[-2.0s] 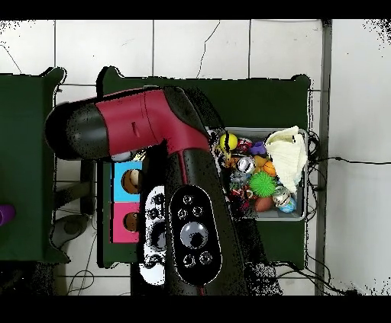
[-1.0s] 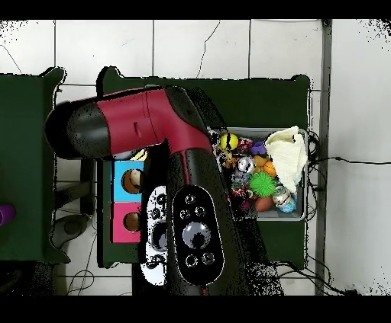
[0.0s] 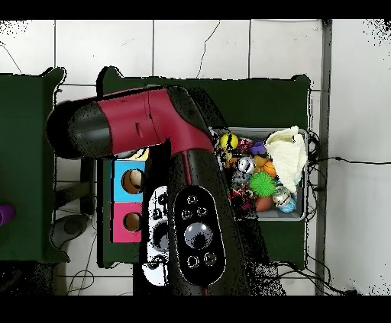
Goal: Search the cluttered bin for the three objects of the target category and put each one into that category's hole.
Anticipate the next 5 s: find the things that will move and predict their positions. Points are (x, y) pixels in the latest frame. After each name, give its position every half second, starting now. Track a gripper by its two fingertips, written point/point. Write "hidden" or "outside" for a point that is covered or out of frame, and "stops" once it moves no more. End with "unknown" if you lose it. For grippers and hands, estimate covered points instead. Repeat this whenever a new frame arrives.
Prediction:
gripper: (133, 120)/(147, 117) (139, 117)/(139, 117) (138, 114)/(138, 114) (138, 113)/(138, 113) (138, 114)/(138, 114) (138, 115)/(138, 115) (141, 115)/(141, 115) (141, 115)/(141, 115) (142, 115)/(142, 115) (142, 116)/(142, 116) (143, 119)/(143, 119)

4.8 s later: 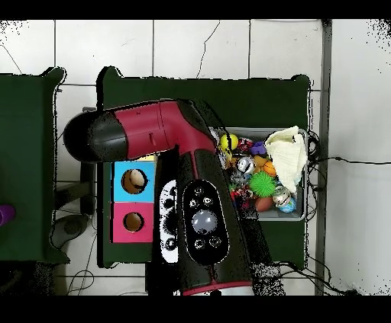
gripper: (143, 119)/(143, 119) (143, 118)/(143, 118) (142, 119)/(142, 119) (145, 124)/(145, 124) (147, 138)/(147, 138) (145, 147)/(145, 147) (140, 150)/(140, 150) (137, 151)/(137, 151) (138, 152)/(138, 152) (140, 153)/(140, 153) (146, 152)/(146, 152)

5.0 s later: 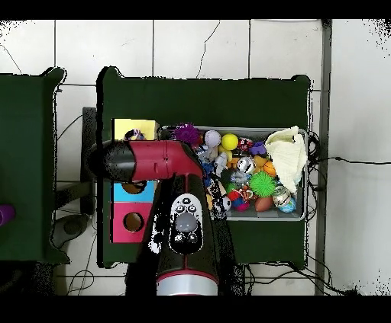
gripper: (146, 152)/(146, 152) (144, 150)/(144, 150) (139, 148)/(139, 148) (136, 137)/(136, 137) (137, 137)/(137, 137) (143, 129)/(143, 129) (147, 122)/(147, 122) (146, 127)/(146, 127) (141, 137)/(141, 137) (139, 146)/(139, 146) (140, 143)/(140, 143)

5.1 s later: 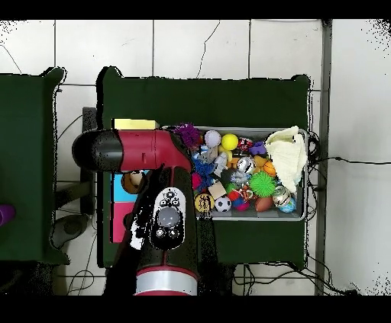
gripper: (140, 141)/(140, 141) (142, 138)/(142, 138) (141, 134)/(141, 134) (143, 134)/(143, 134) (144, 134)/(144, 134) (144, 134)/(144, 134) (145, 134)/(145, 134) (145, 134)/(145, 134) (145, 135)/(145, 135) (140, 142)/(140, 142) (138, 139)/(138, 139)

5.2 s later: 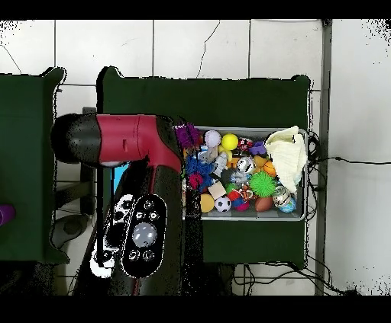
gripper: (137, 136)/(137, 136) (135, 135)/(135, 135) (140, 142)/(140, 142) (144, 143)/(144, 143) (145, 145)/(145, 145) (146, 143)/(146, 143) (146, 147)/(146, 147) (141, 154)/(141, 154) (140, 150)/(140, 150) (142, 146)/(142, 146) (143, 146)/(143, 146)

